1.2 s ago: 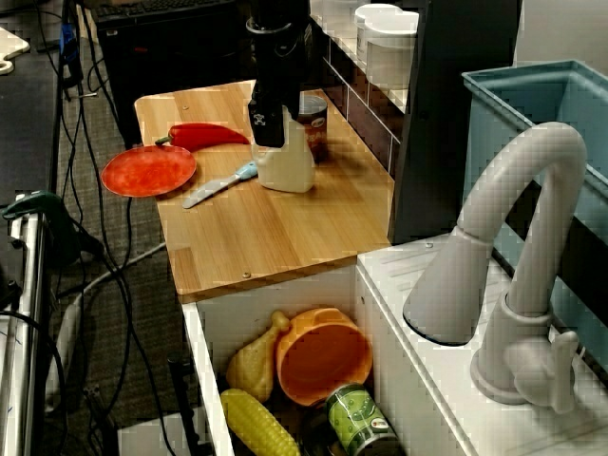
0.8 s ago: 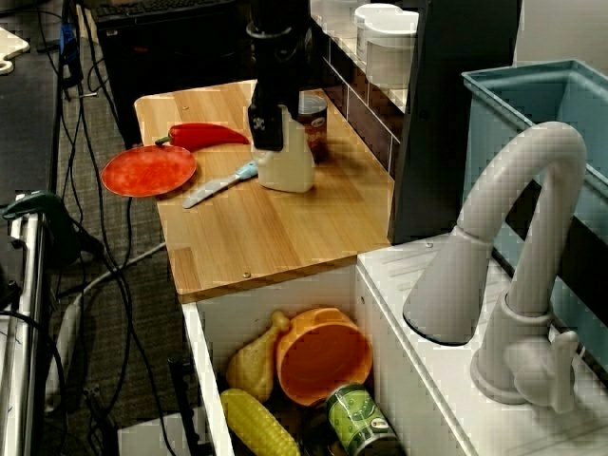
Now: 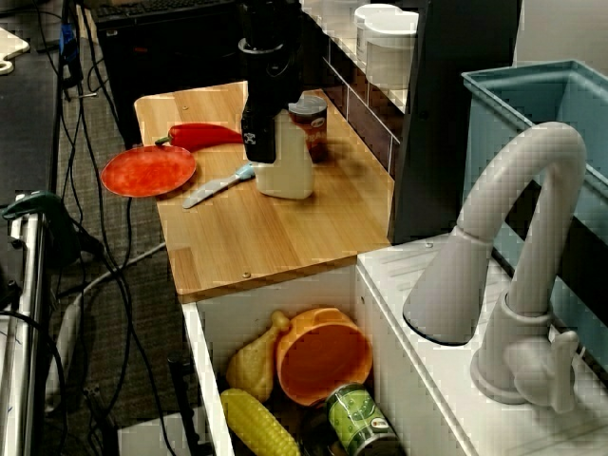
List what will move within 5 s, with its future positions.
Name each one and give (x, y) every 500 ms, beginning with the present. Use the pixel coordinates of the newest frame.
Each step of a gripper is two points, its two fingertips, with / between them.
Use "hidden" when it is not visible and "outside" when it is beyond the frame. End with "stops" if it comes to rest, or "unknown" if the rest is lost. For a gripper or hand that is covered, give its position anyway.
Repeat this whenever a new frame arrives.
cream plastic jug: (284, 161) (313, 164) stops
black robot gripper: (262, 160)/(282, 135) (263, 155)/(279, 132) (257, 142)/(269, 121) (241, 146)/(259, 125) (239, 148)/(260, 126) (255, 150)/(275, 127) (238, 145)/(261, 123) (214, 136)/(239, 114) stops

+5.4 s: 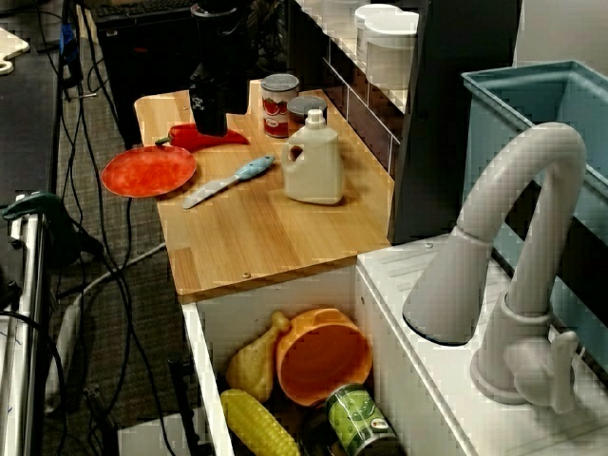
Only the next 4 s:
black robot gripper: (212, 133)/(237, 111) (243, 125)/(263, 105) (258, 116)/(277, 96) (247, 115)/(265, 96) (250, 98)/(252, 81) (267, 114)/(247, 95) (278, 130)/(258, 110) (283, 134)/(264, 113) (290, 148)/(270, 126)

